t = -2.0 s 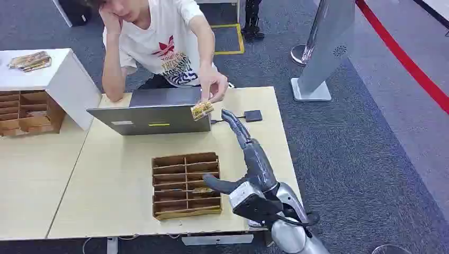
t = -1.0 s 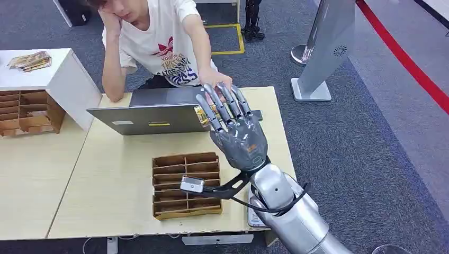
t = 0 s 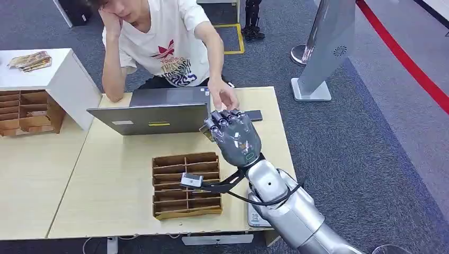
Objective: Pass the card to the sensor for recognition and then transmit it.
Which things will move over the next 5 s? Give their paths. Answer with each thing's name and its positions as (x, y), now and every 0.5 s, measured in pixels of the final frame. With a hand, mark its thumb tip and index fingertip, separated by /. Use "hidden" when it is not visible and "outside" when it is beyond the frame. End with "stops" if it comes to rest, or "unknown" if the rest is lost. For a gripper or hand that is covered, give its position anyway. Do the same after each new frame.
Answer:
small yellow card: (211, 131) (209, 144) (222, 153) (237, 159) (243, 173) (249, 187) (253, 193) stops
grey robot hand: (213, 134)/(207, 125) (212, 136)/(206, 134) (226, 139)/(220, 135) (240, 146)/(234, 142) (245, 161)/(240, 158) (249, 177)/(246, 173) (253, 183)/(250, 180) stops
human hand on the right: (218, 109)/(229, 108) (222, 90)/(228, 92) (221, 87)/(226, 90) (222, 87)/(227, 90) (222, 87)/(227, 90) (222, 87)/(227, 90) (222, 87)/(227, 90) (223, 87)/(227, 90) (225, 86)/(229, 90) (201, 79)/(206, 82) (194, 88)/(200, 93)

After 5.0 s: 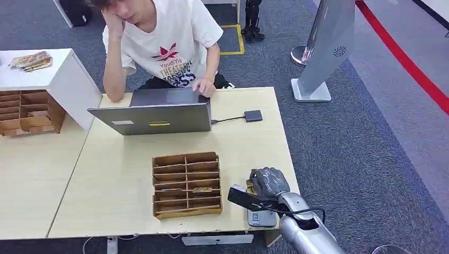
small yellow card: (254, 192) (254, 192) (254, 192) (254, 192) (254, 192) (254, 192) (254, 192) (254, 192) (254, 191) (256, 178) (259, 161)
grey robot hand: (254, 181)/(250, 178) (254, 181)/(250, 178) (254, 181)/(250, 178) (254, 181)/(250, 178) (254, 181)/(250, 178) (254, 181)/(250, 178) (254, 181)/(250, 178) (254, 181)/(250, 178) (255, 180)/(251, 177) (258, 167)/(254, 163) (262, 149)/(257, 145)
human hand on the left: (124, 20)/(111, 4) (127, 22)/(114, 5) (126, 22)/(113, 5) (130, 24)/(120, 8) (130, 45)/(127, 36) (119, 88)/(116, 95) (122, 98)/(118, 106) (126, 96)/(124, 103) stops
human hand on the right: (194, 88)/(200, 93) (194, 93)/(200, 97) (194, 93)/(200, 97) (194, 94)/(200, 97) (193, 94)/(199, 98) (192, 95)/(197, 98) (191, 94)/(196, 98) (185, 93)/(189, 98) (186, 90)/(192, 96) stops

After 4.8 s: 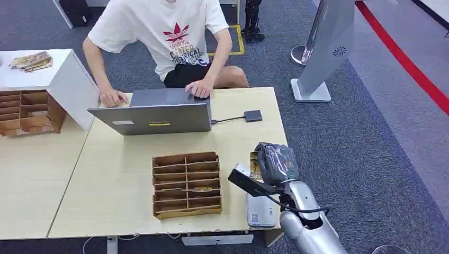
small yellow card: (258, 166) (260, 152) (241, 122) (228, 95) (231, 71) hidden hidden hidden hidden (236, 103) (236, 103)
grey robot hand: (260, 154)/(256, 150) (265, 141)/(260, 137) (247, 109)/(241, 105) (233, 81)/(229, 76) (236, 58)/(232, 52) (219, 79)/(212, 54) (195, 110)/(184, 62) (188, 134)/(177, 86) (191, 153)/(183, 121) (194, 172)/(188, 156) (199, 178)/(196, 156)
human hand on the left: (126, 96)/(127, 103) (124, 96)/(126, 104) (124, 96)/(126, 104) (123, 94)/(124, 101) (123, 95)/(125, 101) (123, 94)/(123, 100) (123, 92)/(120, 99) (135, 90)/(131, 98) (154, 87)/(151, 97) (174, 83)/(171, 96) (172, 77)/(171, 88)
human hand on the right: (186, 89)/(193, 95) (187, 89)/(193, 94) (220, 83)/(233, 92) (226, 75)/(236, 79) (229, 57)/(238, 60) (232, 65)/(240, 67) (234, 80)/(241, 80) (231, 86)/(238, 87) (226, 86)/(232, 88) (221, 87)/(226, 90) (220, 87)/(225, 90)

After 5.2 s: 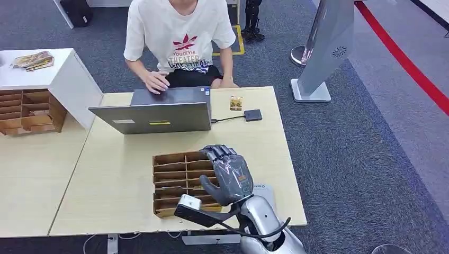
grey robot hand: (202, 178)/(199, 152) (200, 176)/(198, 153) (199, 173)/(196, 155) (197, 171)/(194, 156) (196, 169)/(193, 156) (199, 166)/(197, 155) (203, 164)/(200, 155) (202, 164)/(199, 154) (199, 163)/(196, 153) stops
human hand on the left: (168, 74)/(168, 85) (149, 91)/(148, 101) (130, 109)/(127, 117) (111, 127)/(106, 133) (111, 127)/(106, 133) (111, 127)/(106, 133) (111, 127)/(106, 133) (112, 127)/(107, 133) (113, 128)/(109, 133) (111, 128)/(112, 138) (114, 128)/(118, 135)
human hand on the right: (220, 87)/(225, 90) (220, 87)/(225, 90) (220, 87)/(225, 90) (220, 87)/(225, 90) (220, 87)/(225, 90) (220, 87)/(225, 90) (215, 87)/(221, 89) (210, 86)/(216, 89) (206, 86)/(213, 89) stops

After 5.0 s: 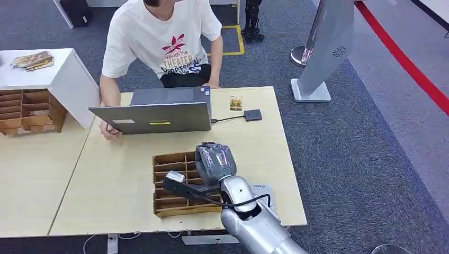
thin golden card: (202, 163) (202, 163) (202, 163) (202, 163) (201, 160) (188, 145) (188, 144) (187, 144) (181, 125) (175, 107) (179, 86)
grey robot hand: (198, 164)/(196, 156) (198, 165)/(196, 156) (199, 166)/(197, 157) (199, 165)/(197, 158) (197, 162)/(196, 156) (194, 149)/(193, 143) (197, 149)/(195, 142) (201, 149)/(198, 142) (193, 130)/(189, 122) (184, 110)/(181, 103) (184, 88)/(182, 81)
human hand on the right: (203, 86)/(210, 89) (205, 86)/(212, 89) (206, 86)/(213, 89) (206, 86)/(213, 89) (206, 86)/(213, 89) (206, 86)/(213, 89) (206, 86)/(213, 89) (206, 86)/(213, 89) (199, 81)/(199, 81) (192, 76)/(186, 72) (172, 69)/(163, 61)

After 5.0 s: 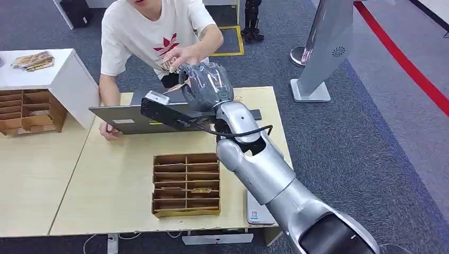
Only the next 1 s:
thin golden card: (179, 86) (192, 86) (213, 86)
grey robot hand: (184, 88)/(182, 81) (196, 91)/(193, 81) (171, 112)/(171, 74)
human hand on the right: (172, 69)/(163, 61) (185, 74)/(195, 77) (213, 83)/(220, 84)

